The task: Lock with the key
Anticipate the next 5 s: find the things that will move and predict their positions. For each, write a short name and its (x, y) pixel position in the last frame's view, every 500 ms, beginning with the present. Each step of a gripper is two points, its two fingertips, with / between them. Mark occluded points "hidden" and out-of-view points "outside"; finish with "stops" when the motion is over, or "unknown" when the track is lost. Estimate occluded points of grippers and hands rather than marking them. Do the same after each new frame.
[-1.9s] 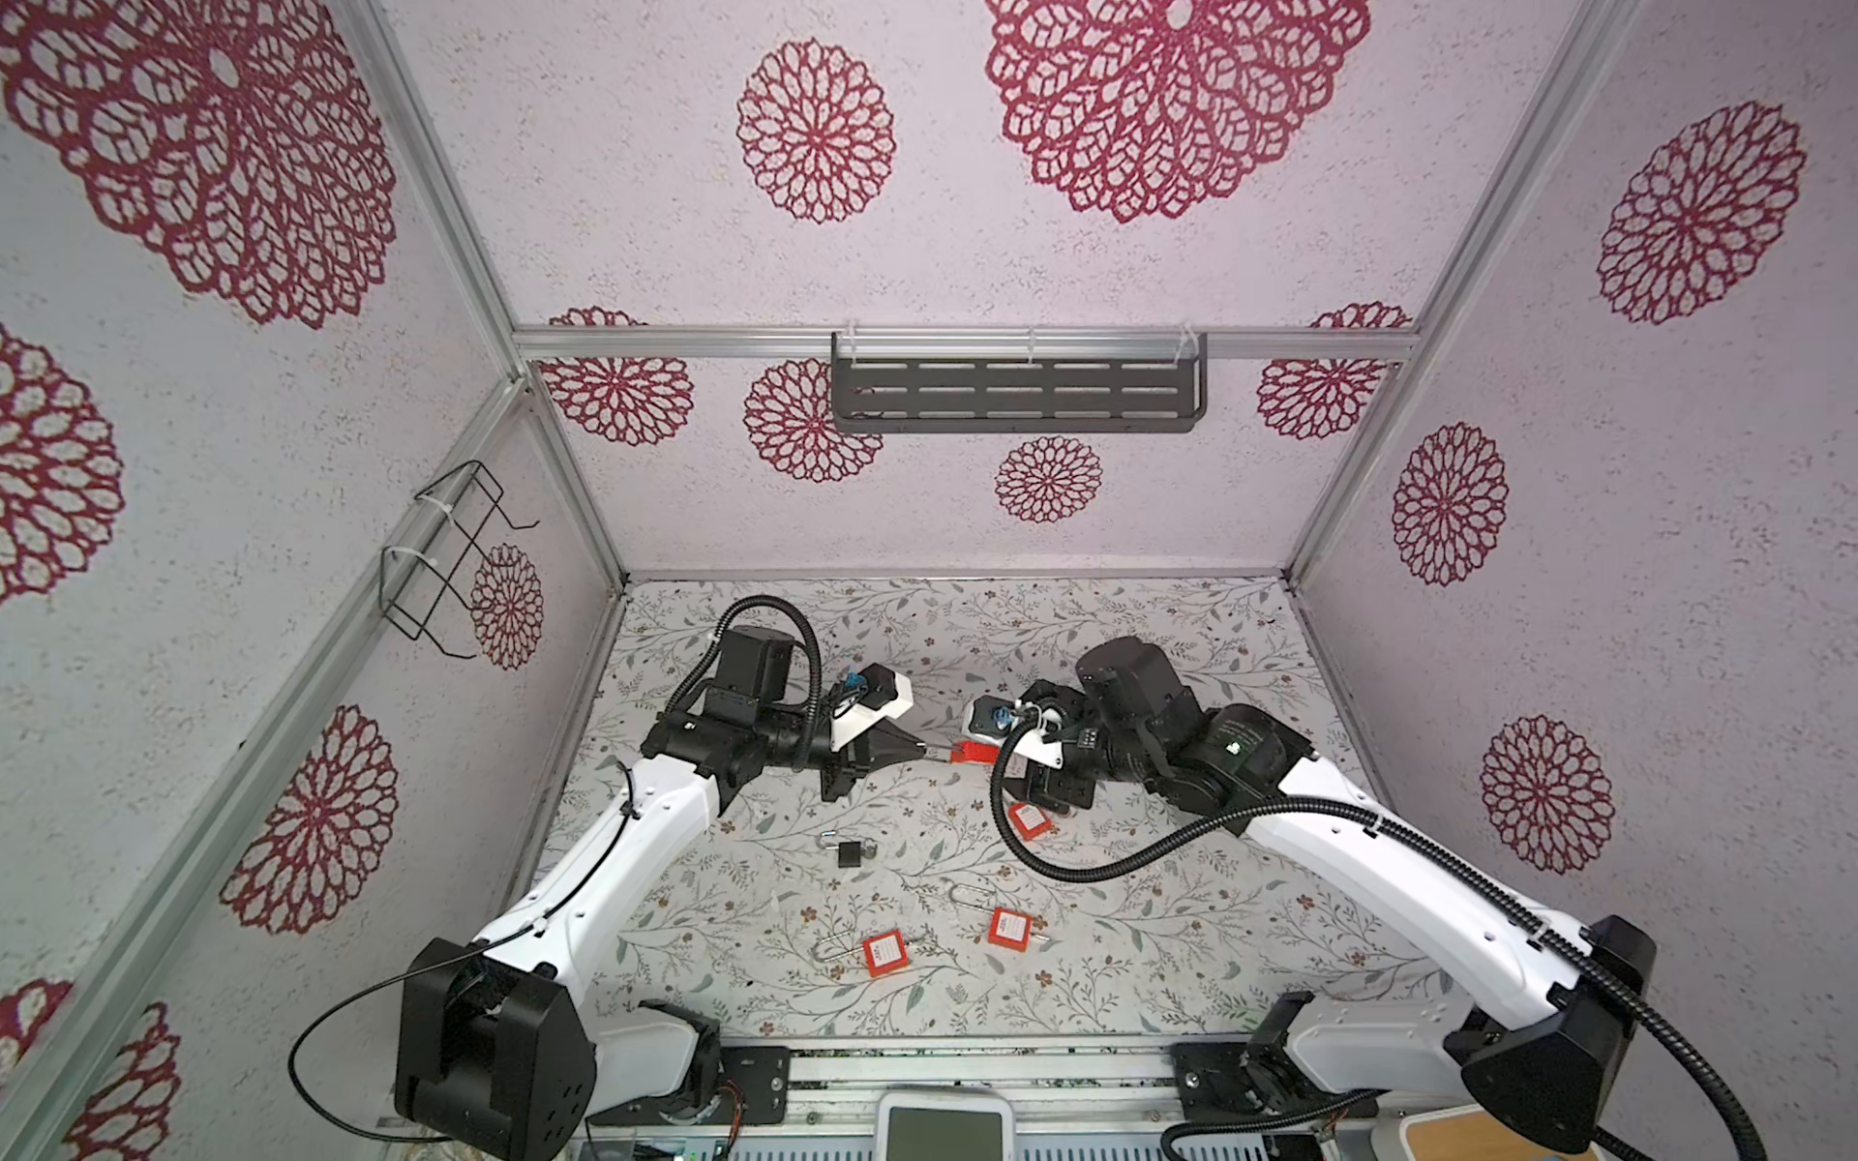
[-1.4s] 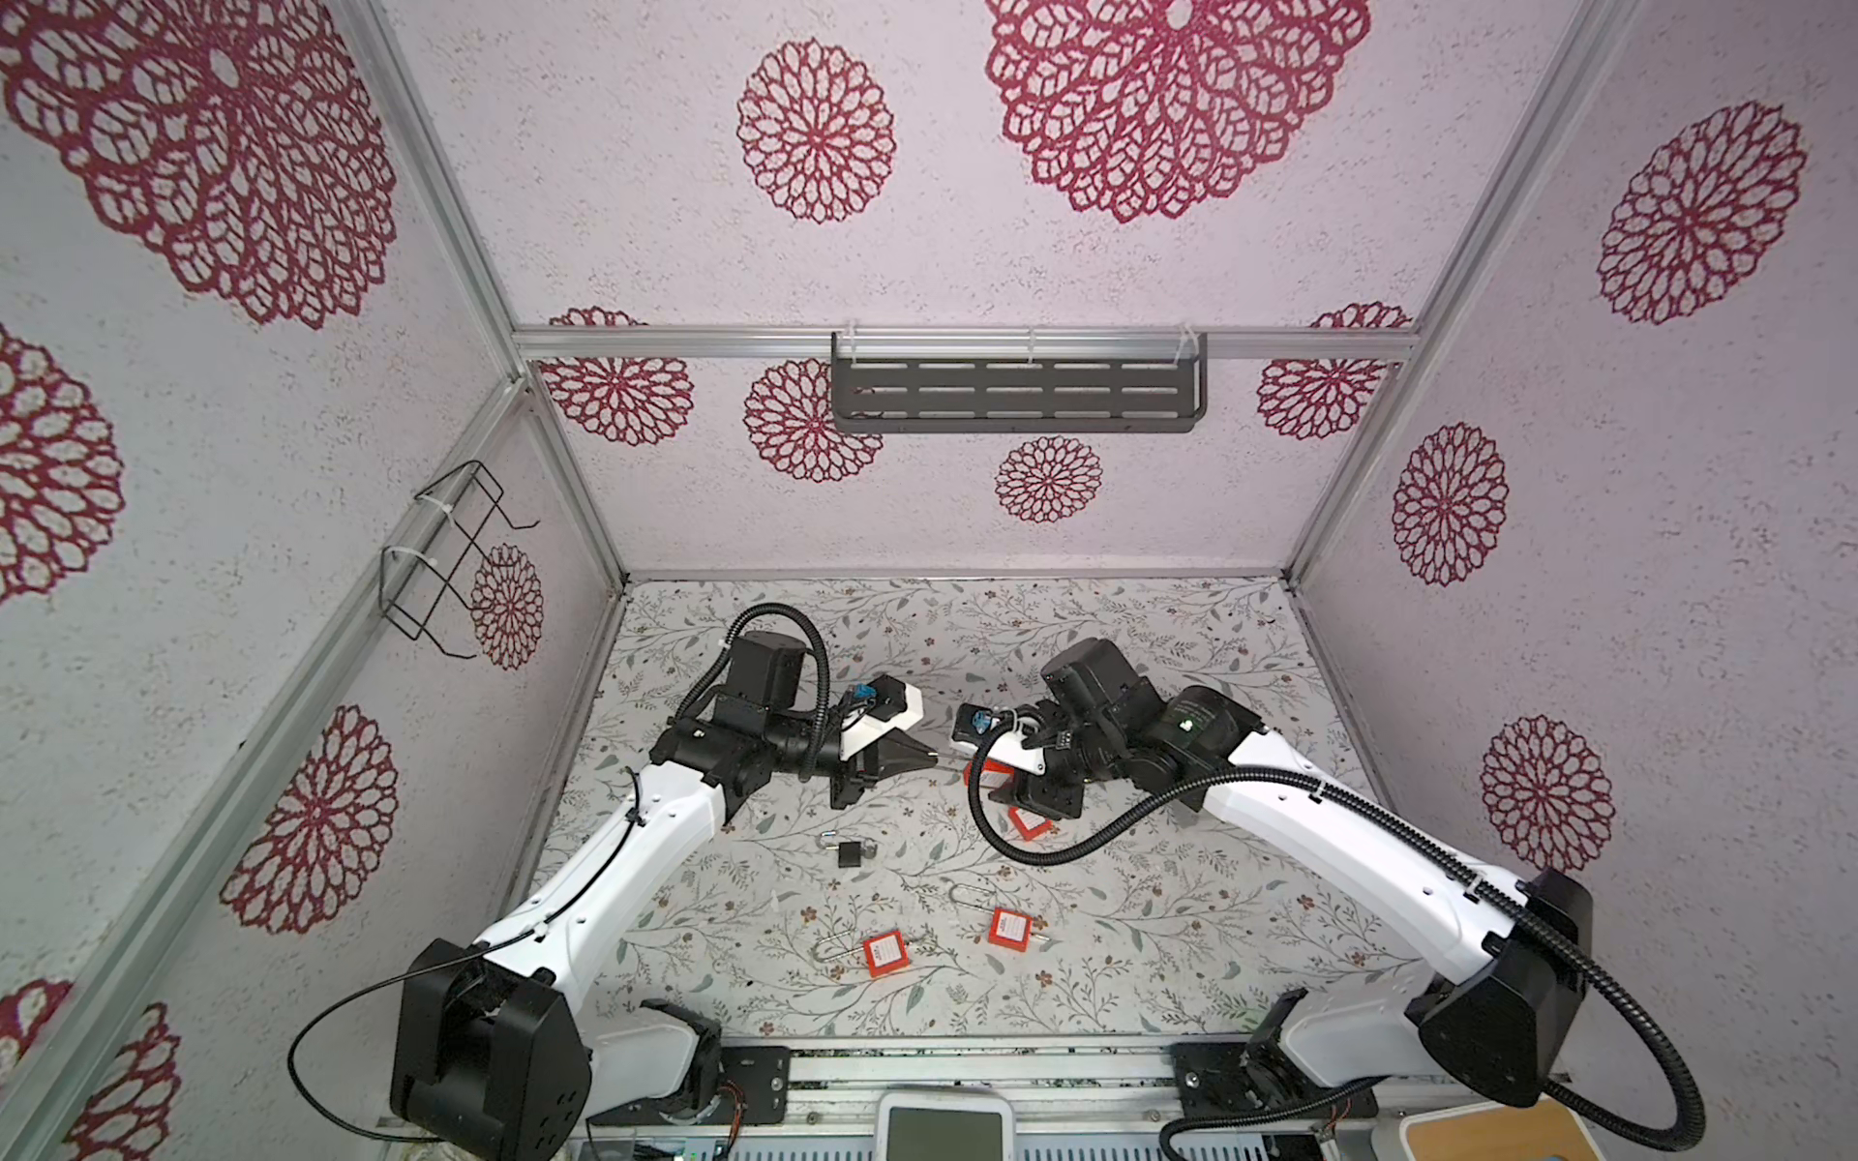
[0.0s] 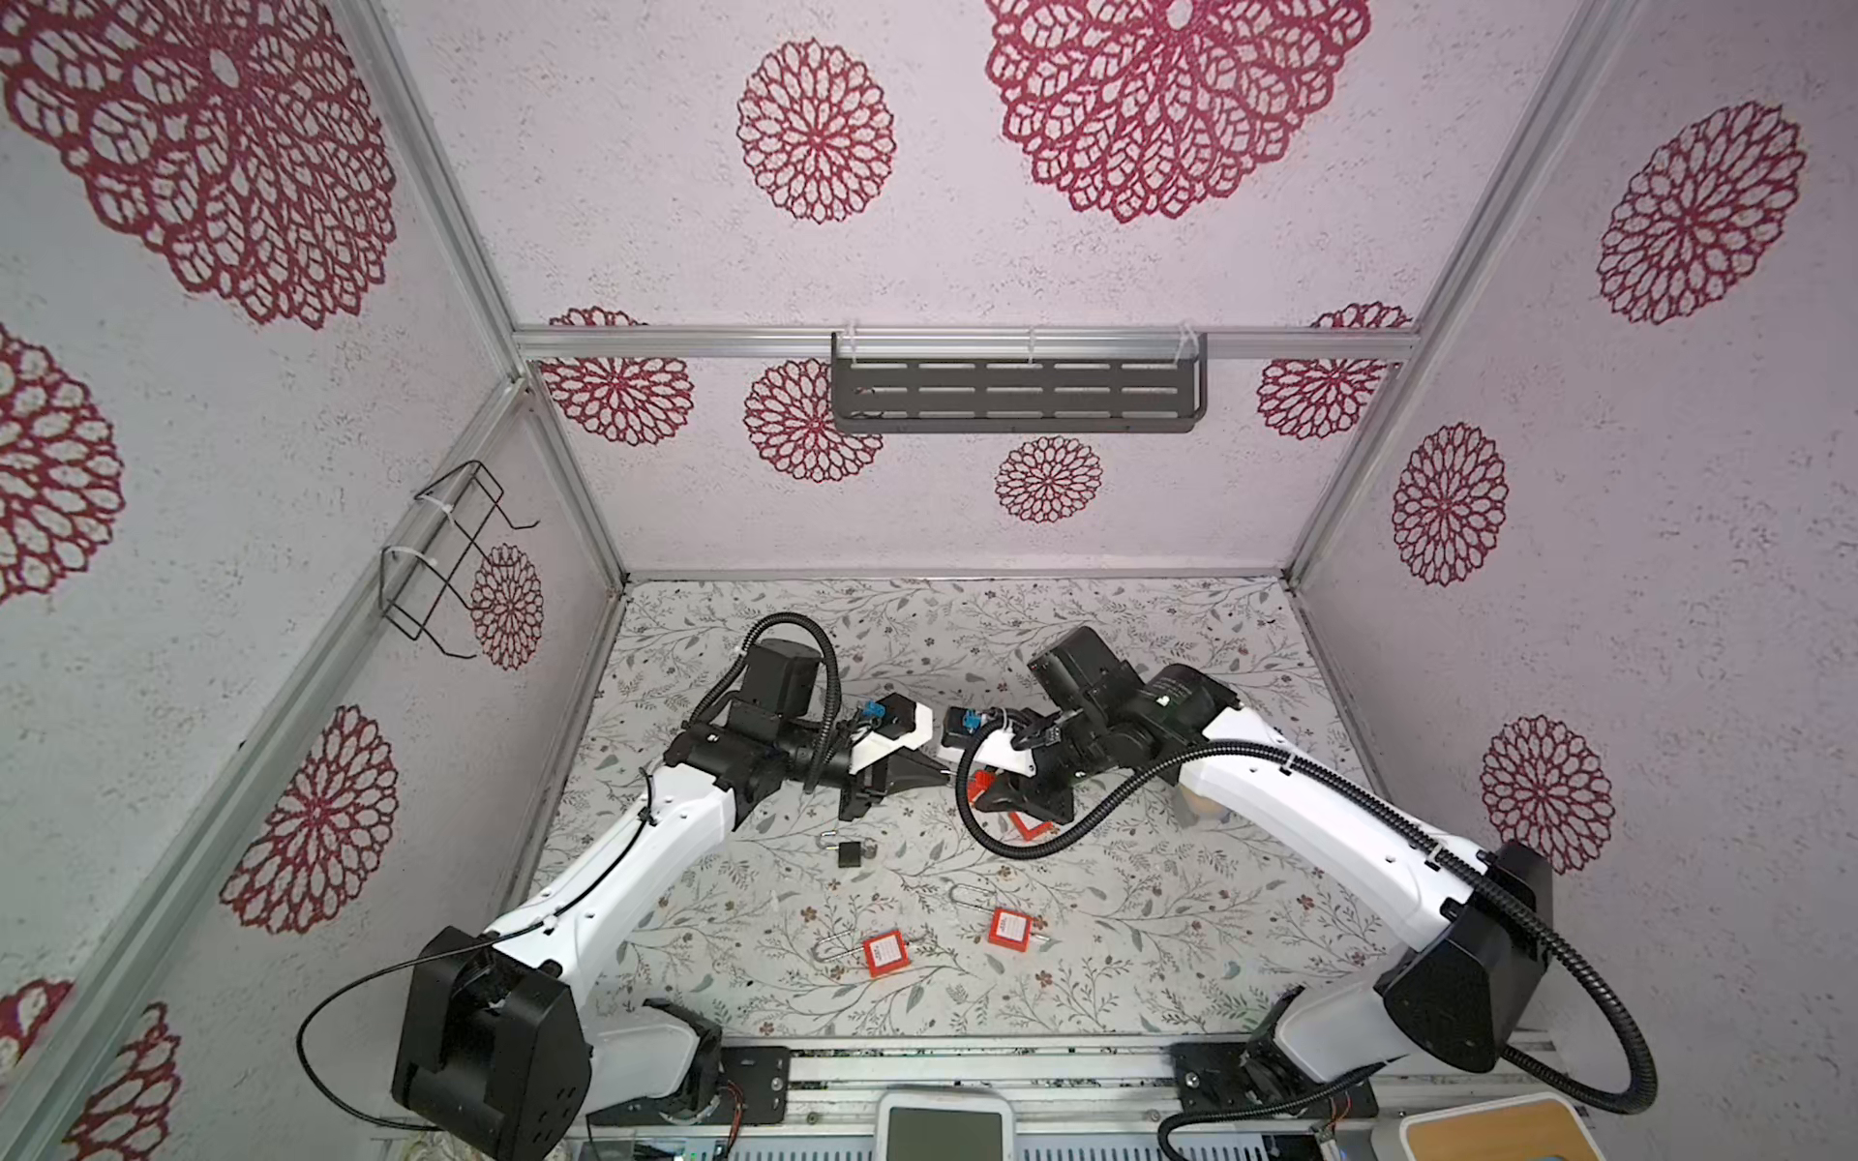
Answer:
robot's right gripper: (981, 803)/(982, 787) (983, 796)/(984, 780) (988, 790)/(990, 774) (989, 783)/(997, 728) (1042, 796)/(1054, 747) (1041, 795)/(1048, 764) (1030, 796)/(1035, 774) (1023, 785)/(1028, 763) (1025, 795)/(1036, 752) (1038, 793)/(1048, 756) (1036, 791)/(1040, 772)

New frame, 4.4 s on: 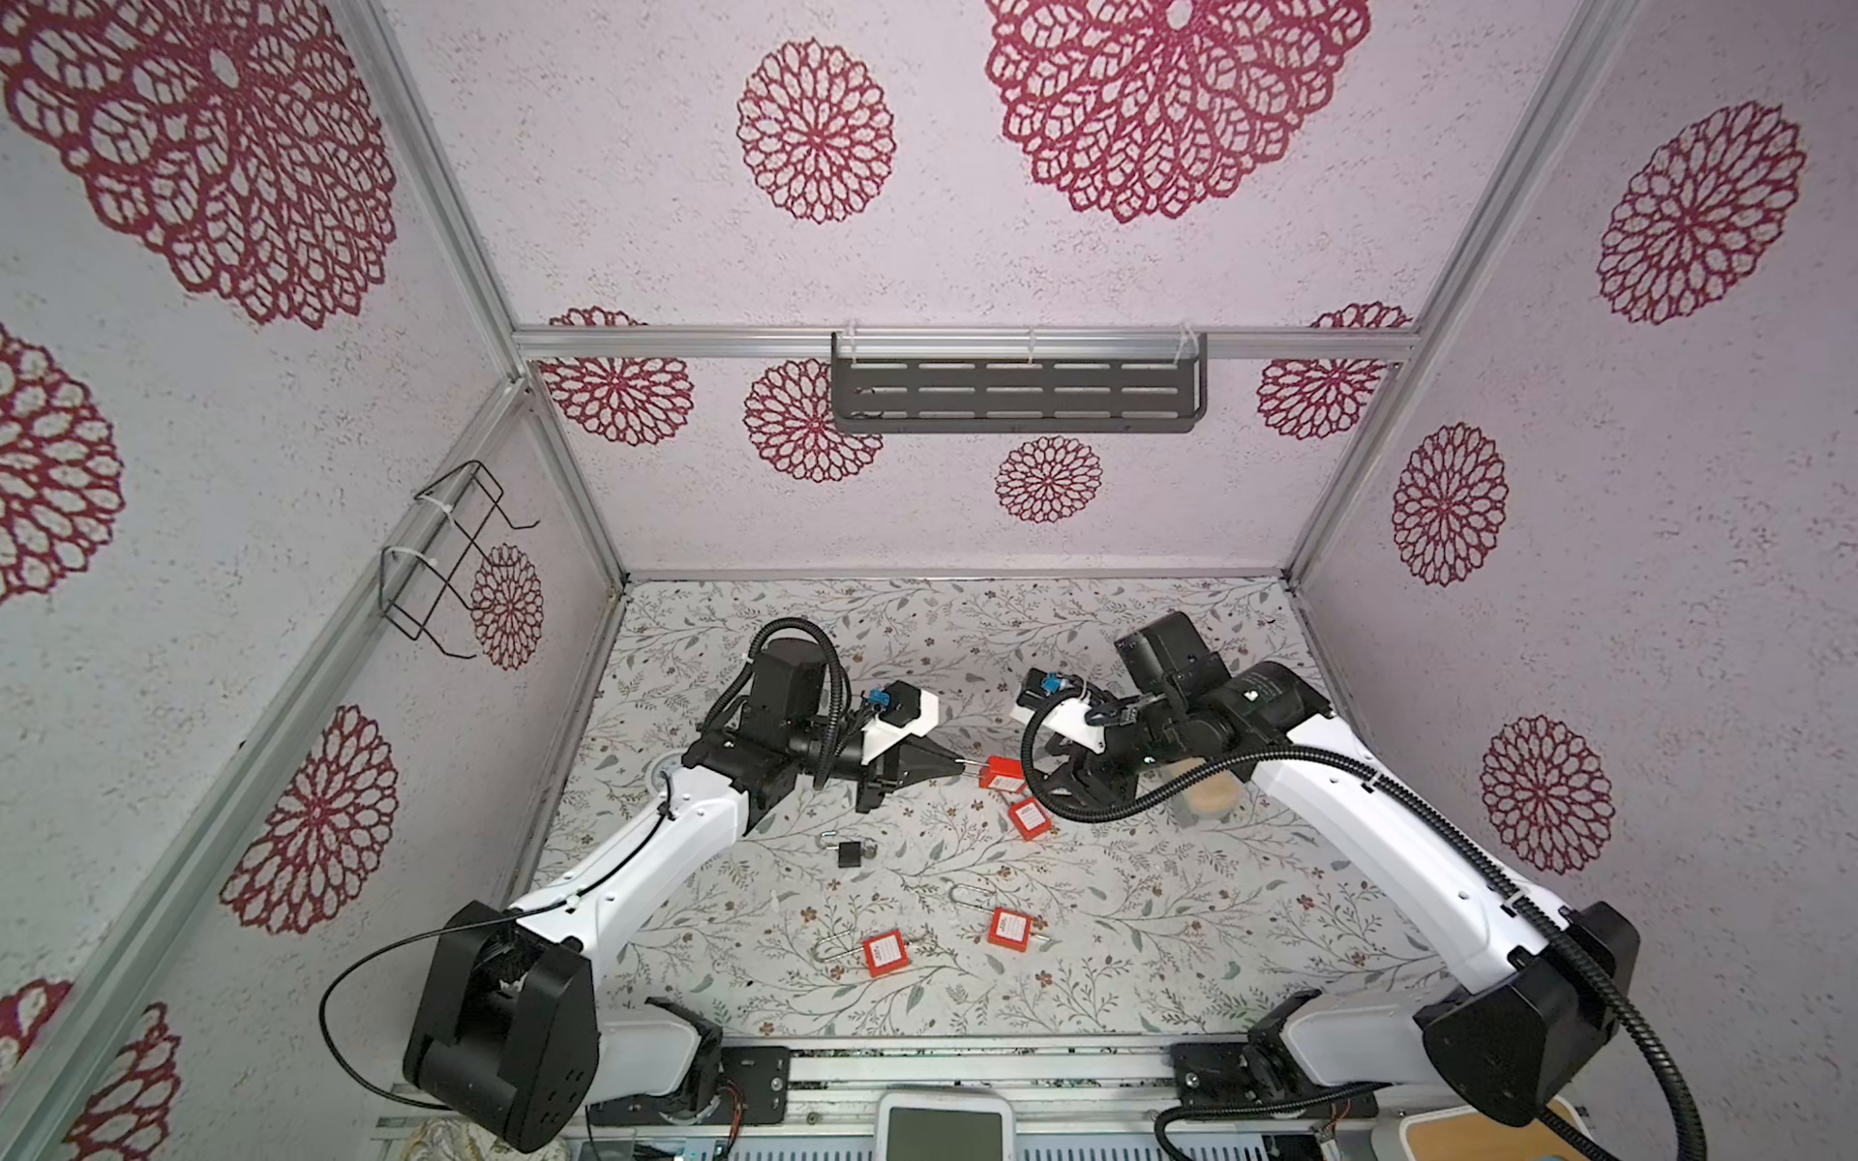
robot's right gripper: (1039, 794)/(1050, 751) (1037, 794)/(1043, 772) (1037, 793)/(1039, 782) (1037, 801)/(1038, 799) (1036, 804)/(1036, 802) (1032, 804)/(1032, 802) (1035, 802)/(1035, 800) (1037, 804)/(1038, 802) (1039, 804)/(1039, 802) (1049, 784)/(1049, 782) (1034, 794)/(1034, 792)

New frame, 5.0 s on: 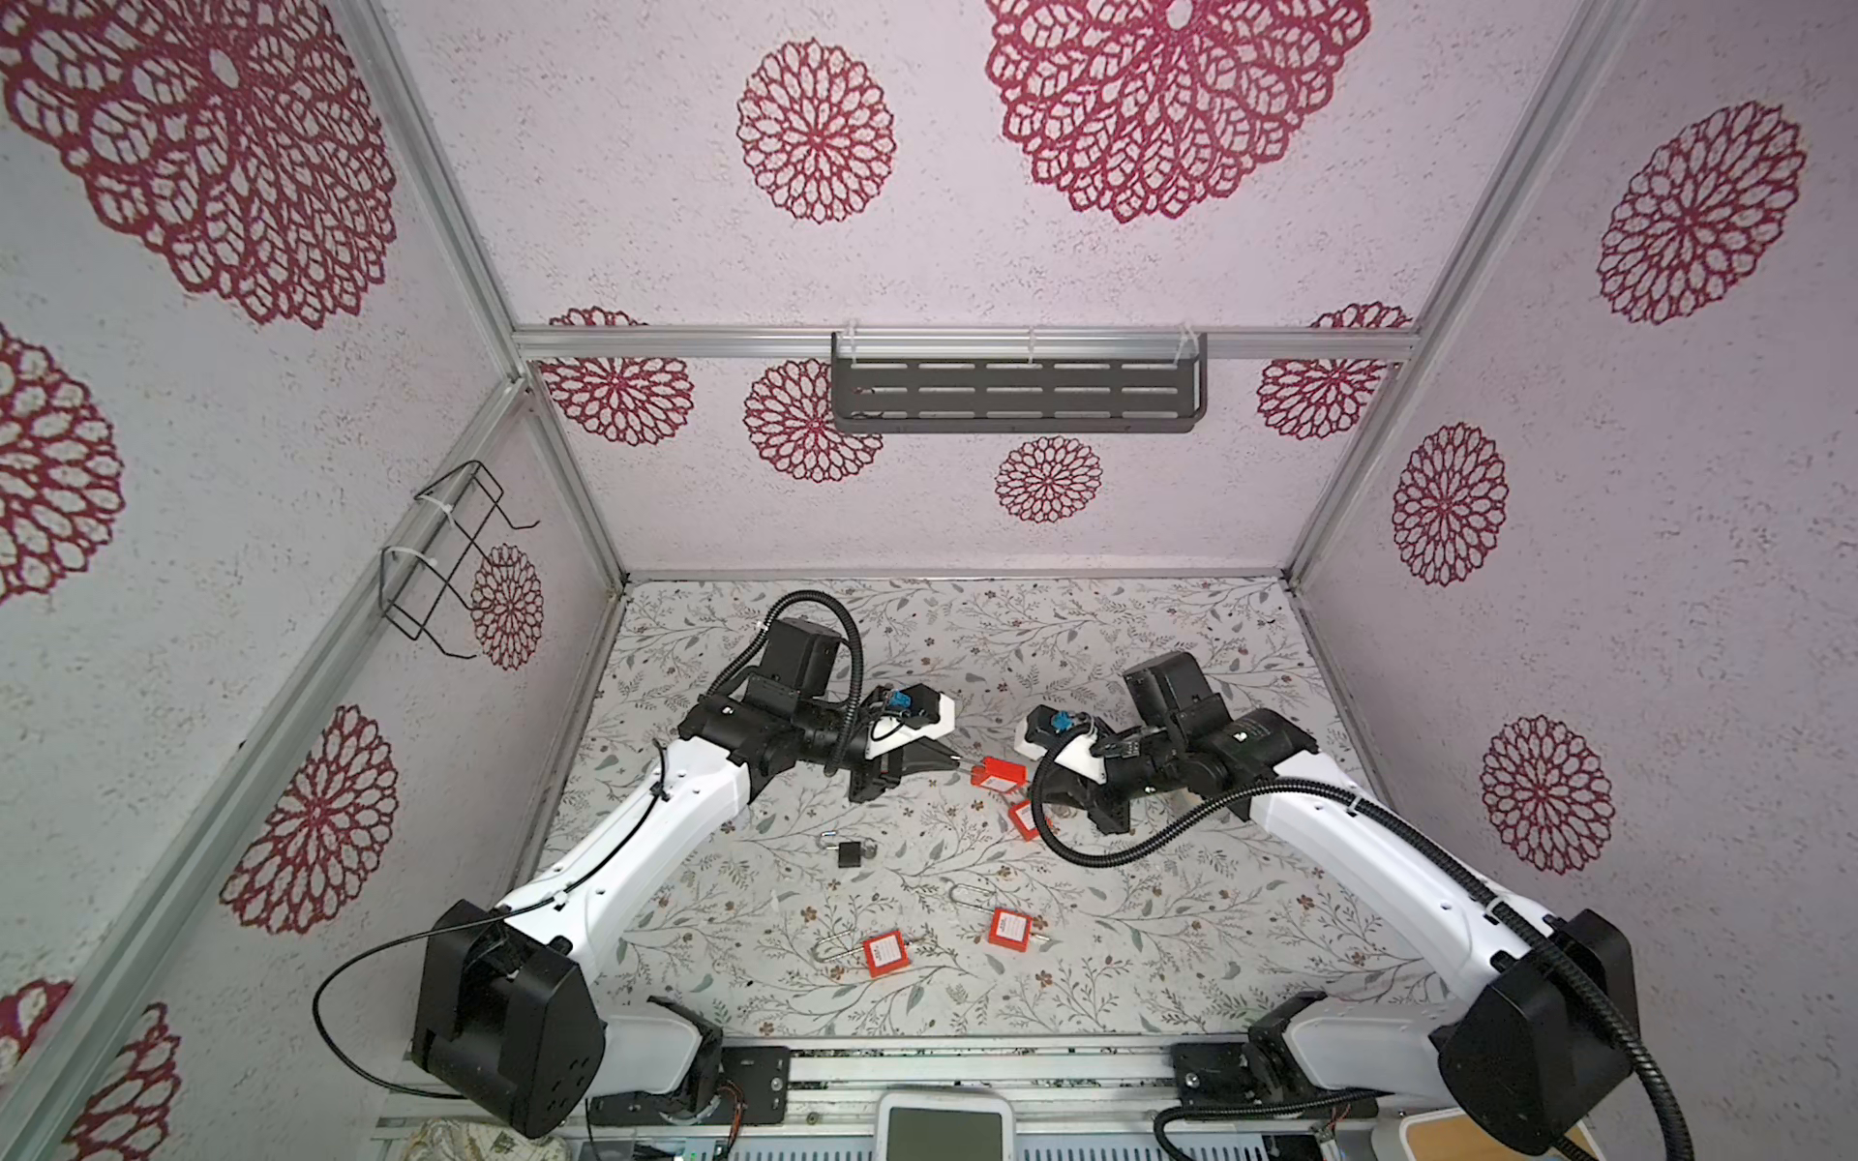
red padlock: (996, 772) (975, 782) (955, 793) (946, 810) (943, 820) (949, 827) (953, 823) (958, 809) (961, 798) stops
robot's left gripper: (953, 758)/(953, 761) (934, 750)/(934, 753) (925, 764)/(925, 767) (929, 787)/(929, 789) (930, 798)/(930, 799) (943, 801)/(943, 803) (945, 791)/(945, 794) (947, 777)/(948, 782) (948, 758)/(950, 767) (945, 722)/(951, 742) (833, 626)/(895, 672)
robot's right gripper: (1034, 794)/(1034, 792) (1050, 799)/(1050, 798) (1079, 770)/(1080, 769) (1092, 783)/(1093, 782) (1089, 782)/(1090, 782) (1086, 784)/(1088, 784) (1082, 785)/(1083, 785) (1081, 787)/(1082, 787) (1079, 790)/(1080, 789) (1075, 805)/(1076, 804) (1031, 777)/(1033, 777)

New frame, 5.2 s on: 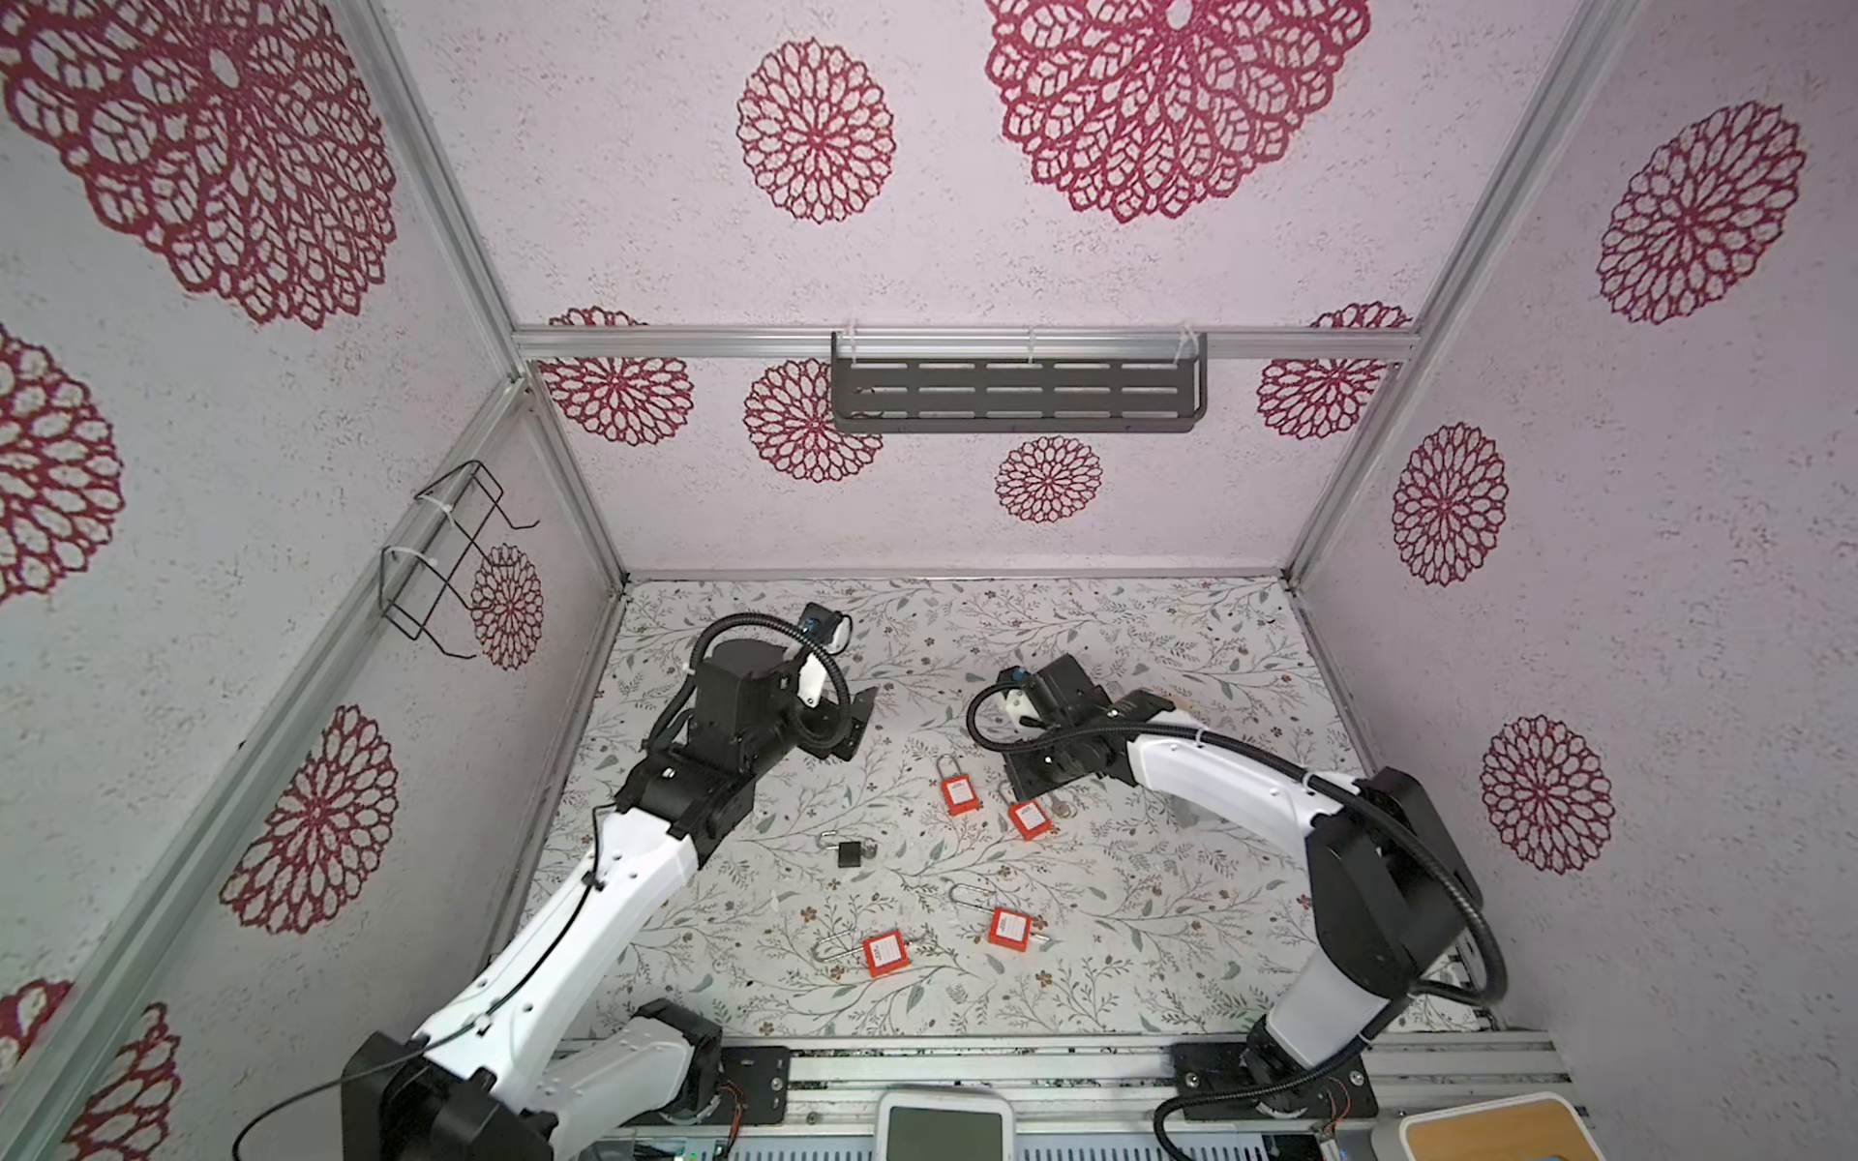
robot's left gripper: (799, 655)/(870, 691) (746, 701)/(825, 709) (756, 711)/(833, 715) (756, 715)/(833, 717) (758, 714)/(834, 715) (771, 719)/(843, 719) stops
robot's right gripper: (1013, 773)/(1014, 772) (989, 777)/(990, 777) (989, 794)/(991, 794) (977, 778)/(988, 775) (987, 751)/(1004, 741) (1014, 859)/(1025, 833) (1001, 924)/(1007, 892) (1002, 938)/(1010, 902) (999, 943)/(1007, 902) (997, 946)/(1006, 901) (1005, 927)/(1014, 891)

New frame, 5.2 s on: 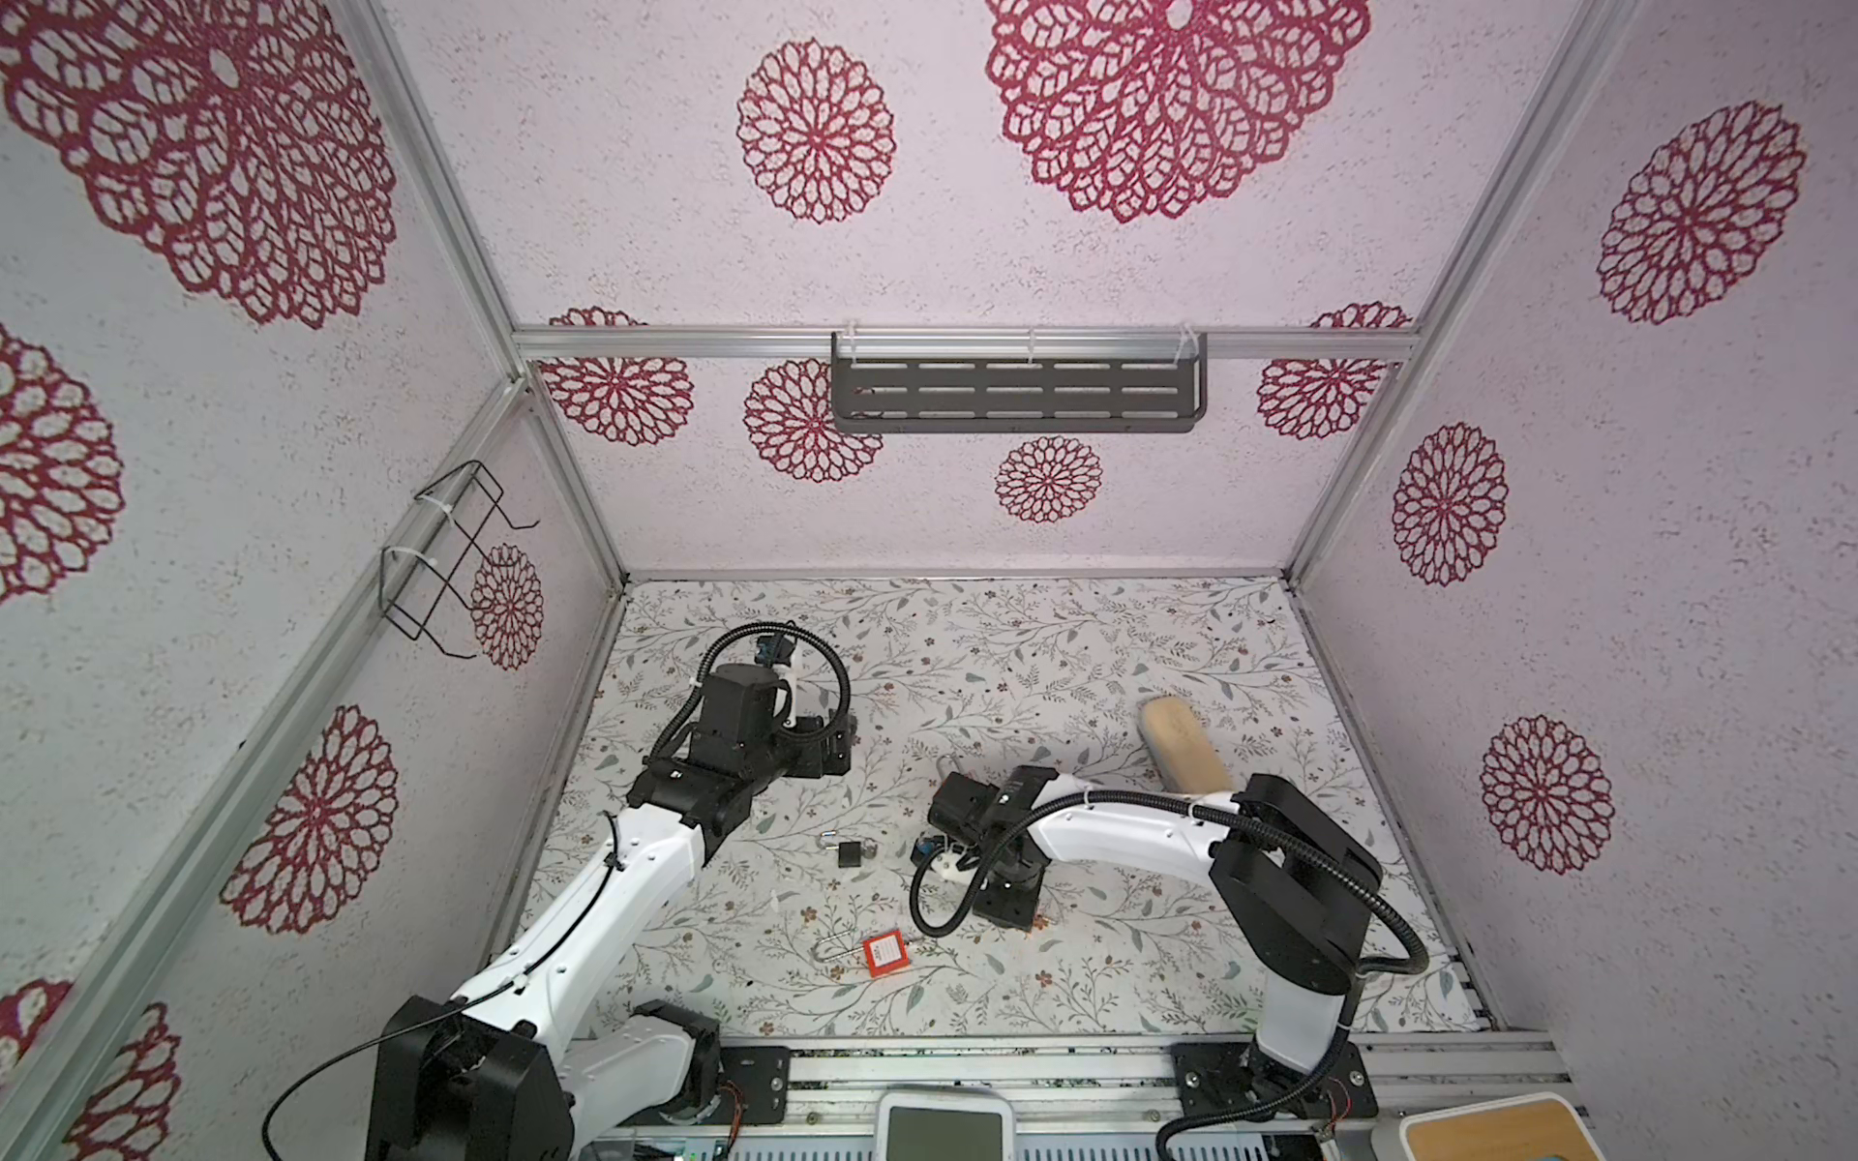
red padlock: (1016, 917) hidden hidden hidden (1013, 816) (1010, 813) (1010, 813) (1010, 813) (1014, 804) (1023, 805) (1029, 811)
robot's left gripper: (782, 722)/(852, 724) (782, 722)/(852, 724) (786, 724)/(856, 727) (803, 724)/(869, 743) (880, 739)/(908, 783) (939, 762)/(952, 801) (960, 773)/(966, 797) (967, 781)/(968, 787) (969, 785)/(970, 788) (980, 793)/(980, 796) (985, 796)/(985, 800)
robot's right gripper: (1004, 922)/(1013, 889) (1007, 923)/(1017, 884) (1019, 923)/(1027, 891) (1021, 903)/(1027, 874) (1024, 827)/(1030, 795) (1021, 826)/(1026, 794) (1019, 824)/(1024, 792) (1018, 823)/(1022, 791) (1032, 840)/(1040, 783) (1047, 832)/(1055, 781) (1039, 836)/(1041, 796)

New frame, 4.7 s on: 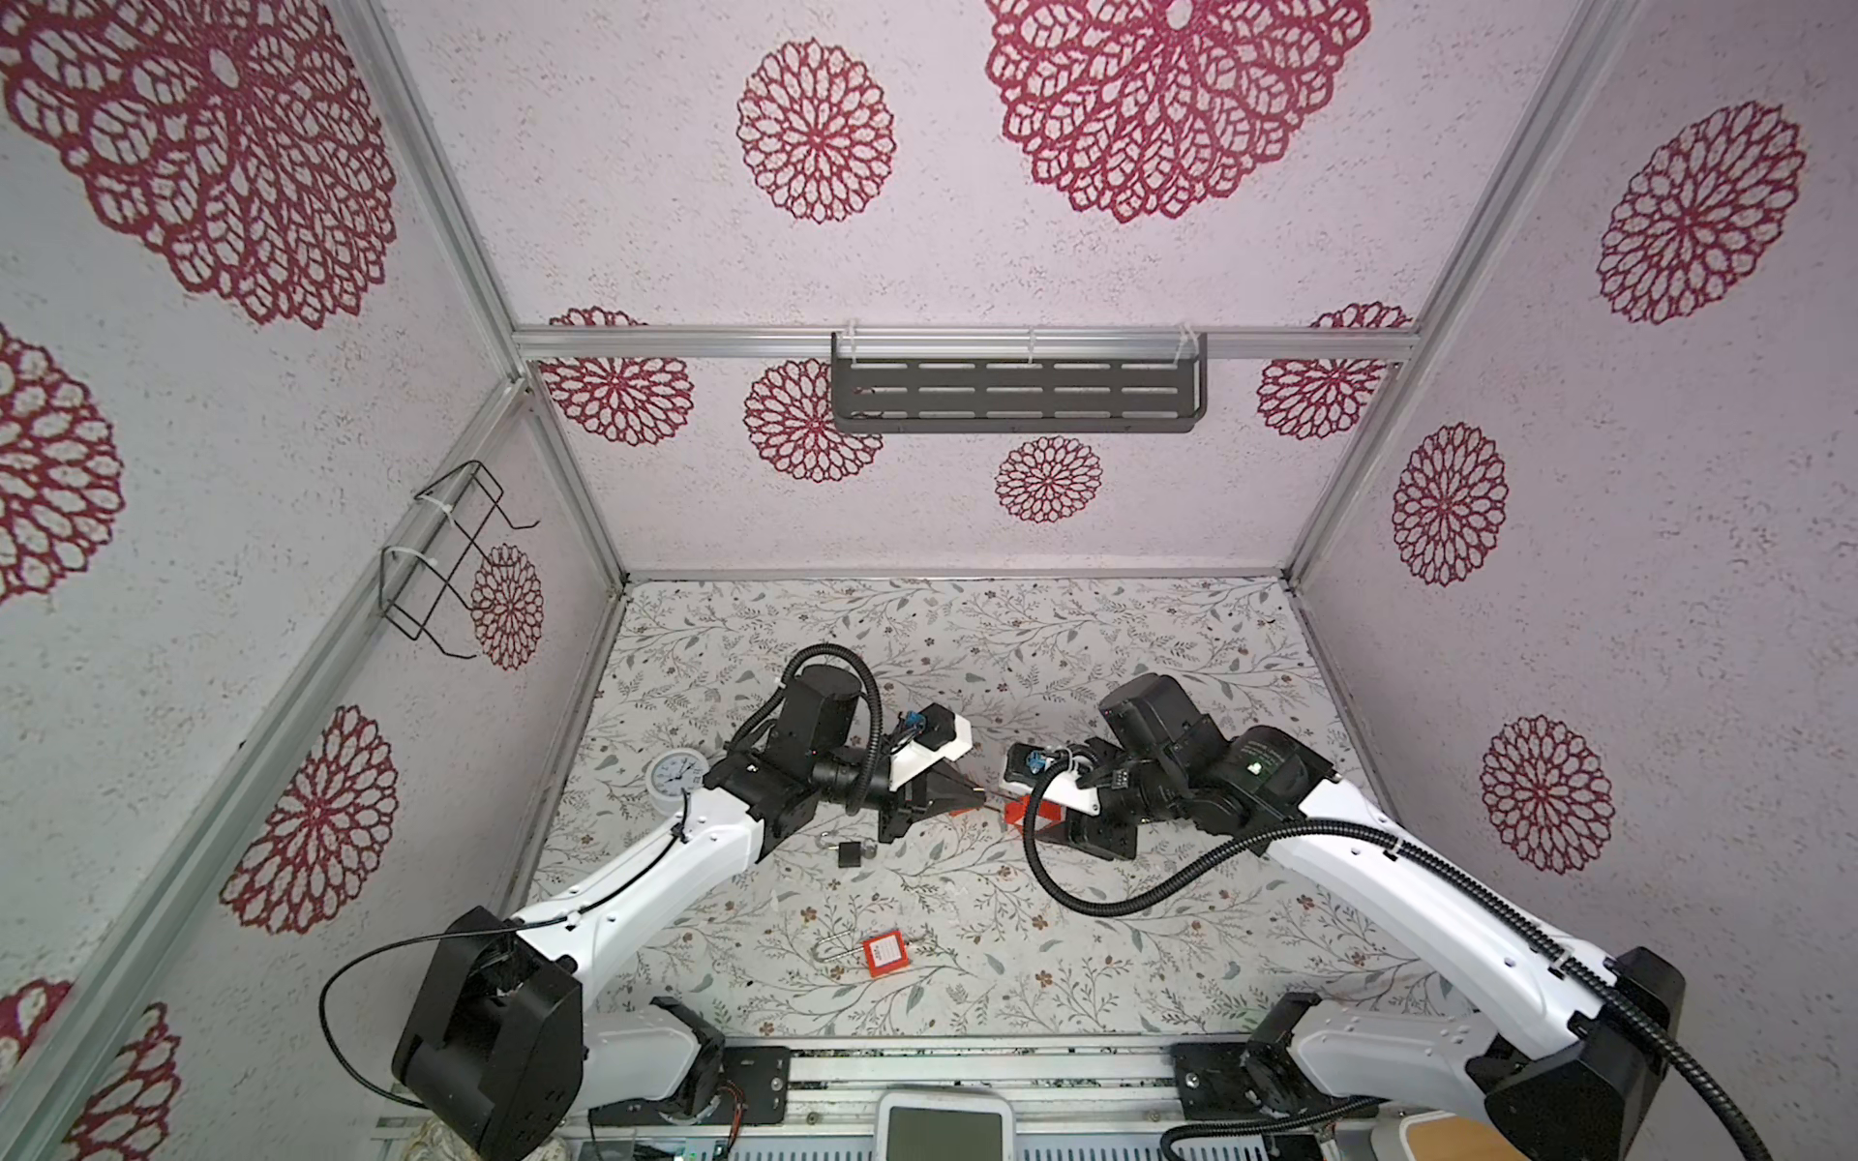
red padlock: (1028, 810) (1030, 812) (1031, 810) (1031, 807) (1028, 796) (1025, 781) (1027, 766) (1034, 752) stops
robot's left gripper: (982, 796)/(983, 799) (985, 797)/(985, 801) (986, 801)/(986, 804) (993, 798)/(993, 802) (997, 796)/(998, 800) (993, 776)/(993, 780) (986, 759)/(986, 762) (989, 745)/(990, 749) stops
robot's right gripper: (1042, 835)/(1048, 787) (1037, 835)/(1039, 804) (1038, 828)/(1039, 810) (1037, 828)/(1037, 810) (1033, 819)/(1032, 801) (1027, 798)/(1027, 775) (1042, 776)/(1047, 726) (1104, 782)/(1113, 747) (1081, 787)/(1087, 761) (1069, 784)/(1073, 764) (1068, 780)/(1071, 765)

